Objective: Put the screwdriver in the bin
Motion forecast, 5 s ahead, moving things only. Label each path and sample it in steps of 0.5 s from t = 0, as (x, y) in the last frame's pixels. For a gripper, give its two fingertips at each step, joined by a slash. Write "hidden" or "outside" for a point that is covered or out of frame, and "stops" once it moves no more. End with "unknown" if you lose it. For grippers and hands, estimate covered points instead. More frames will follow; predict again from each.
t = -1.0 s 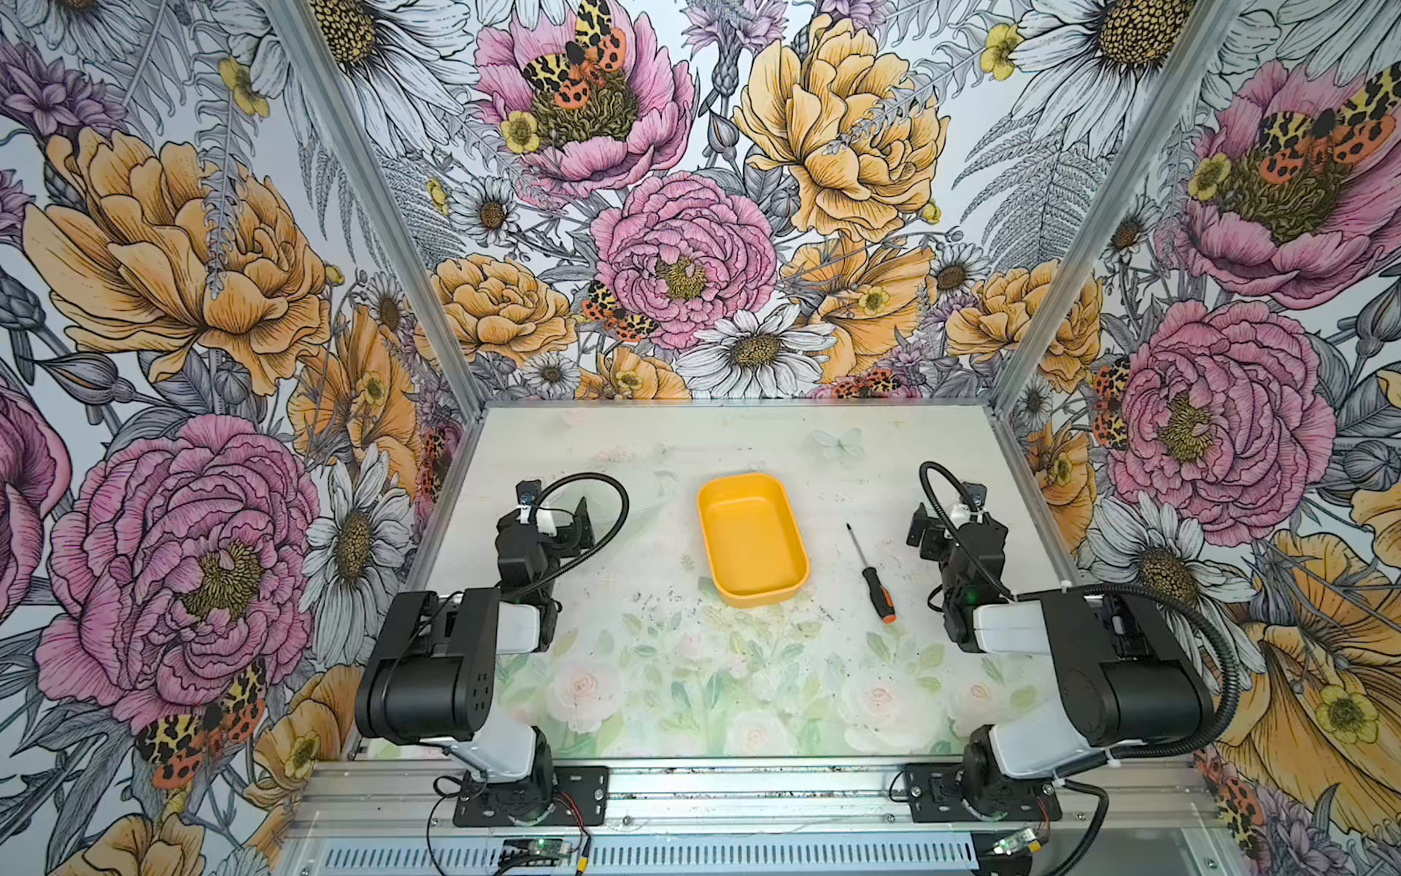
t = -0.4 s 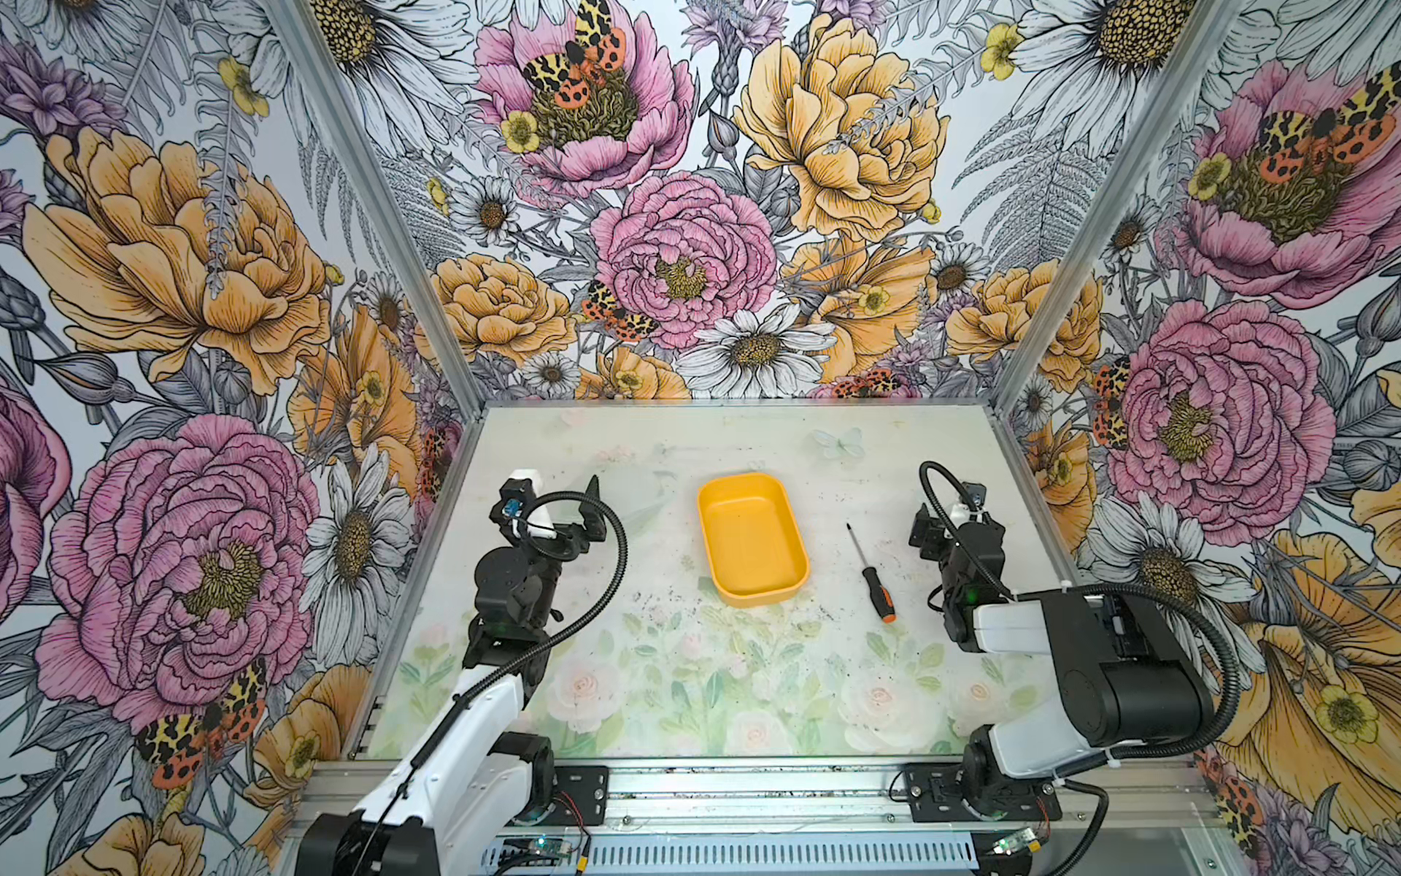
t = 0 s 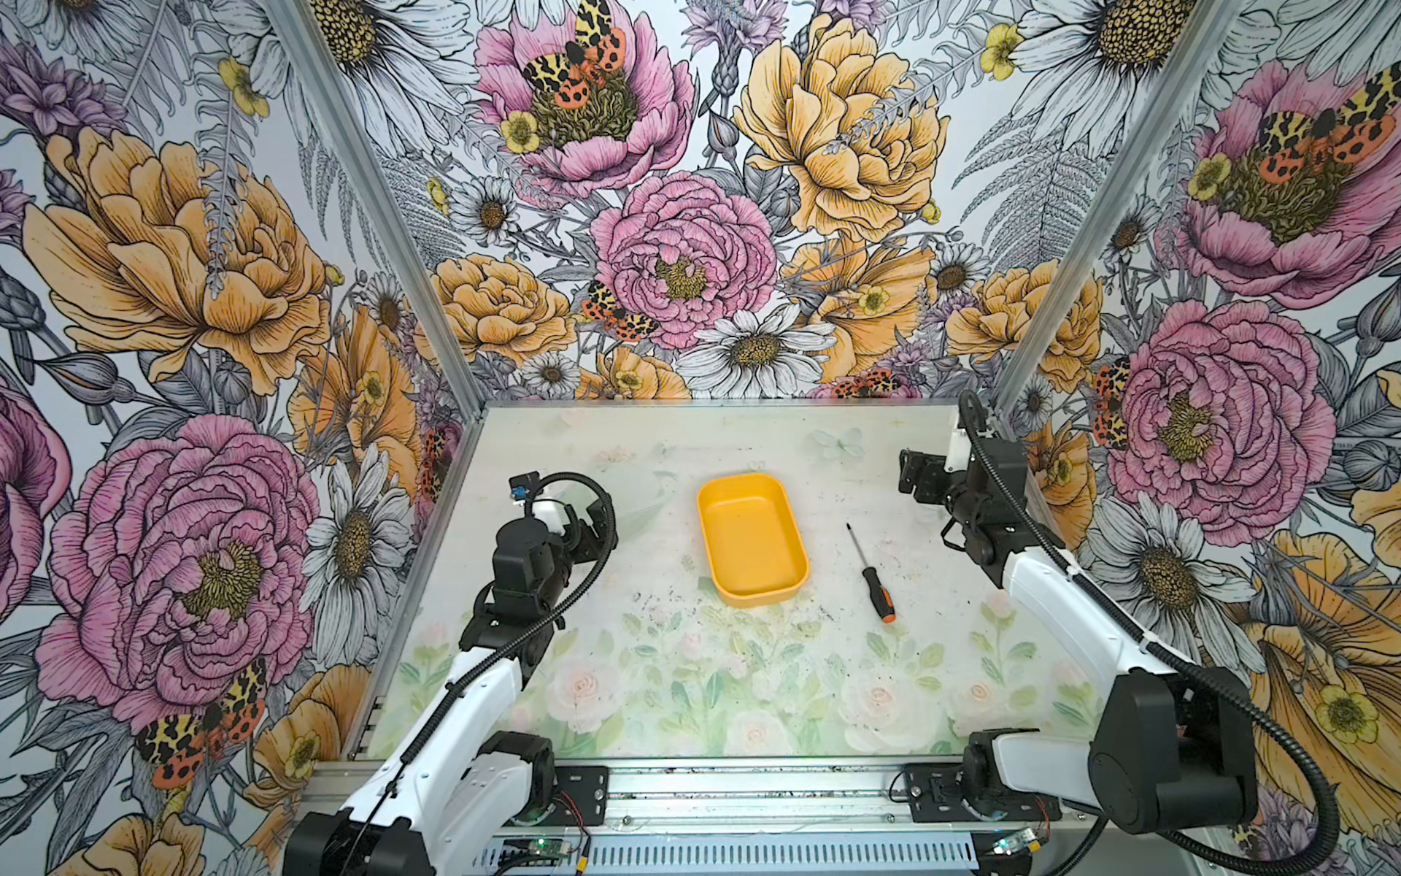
black and orange screwdriver: (871, 576) (871, 576) (871, 576) (873, 576) (875, 576) (866, 568) (820, 457) (753, 481) (751, 522) (747, 541) (741, 548)
left gripper: (560, 502)/(609, 495) (608, 499)/(629, 522) (620, 500)/(637, 524) stops
right gripper: (902, 486)/(911, 453) (858, 577)/(863, 546) (869, 600)/(869, 564) (869, 604)/(874, 576) (869, 600)/(884, 589) (864, 590)/(879, 583) (813, 484)/(827, 473) (746, 515)/(762, 507) (746, 554)/(762, 547) (743, 570)/(758, 563) (737, 575)/(752, 568)

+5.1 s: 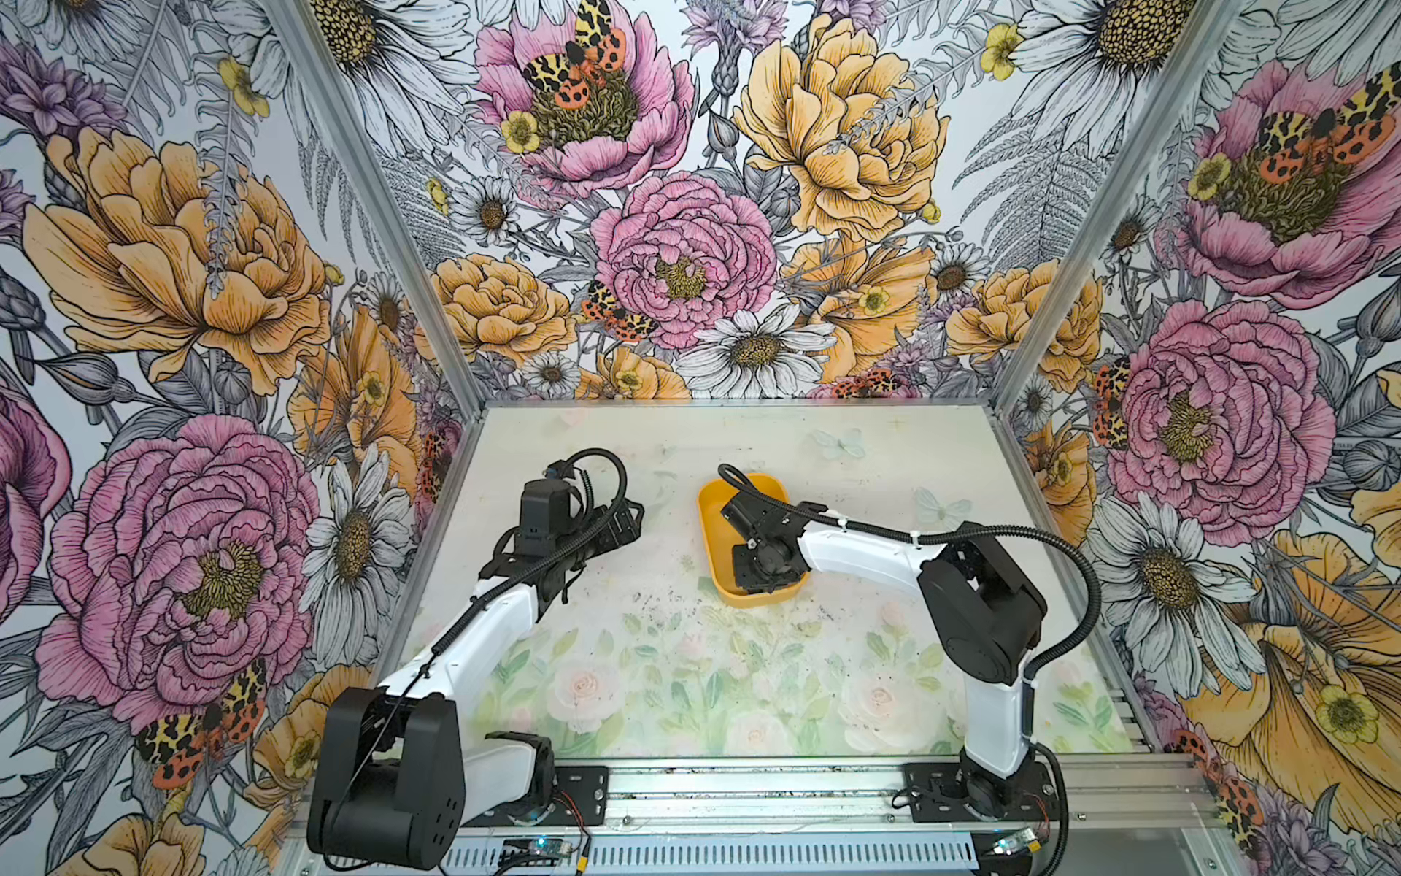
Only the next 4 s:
left gripper: (628, 502)/(641, 526) (627, 501)/(640, 525) (610, 497)/(630, 515) (559, 487)/(593, 480) (533, 502)/(576, 497) (532, 505)/(578, 501) stops
right gripper: (736, 576)/(751, 569) (735, 574)/(750, 563) (761, 558)/(758, 527) (874, 525)/(874, 495) (921, 511)/(961, 511) stops

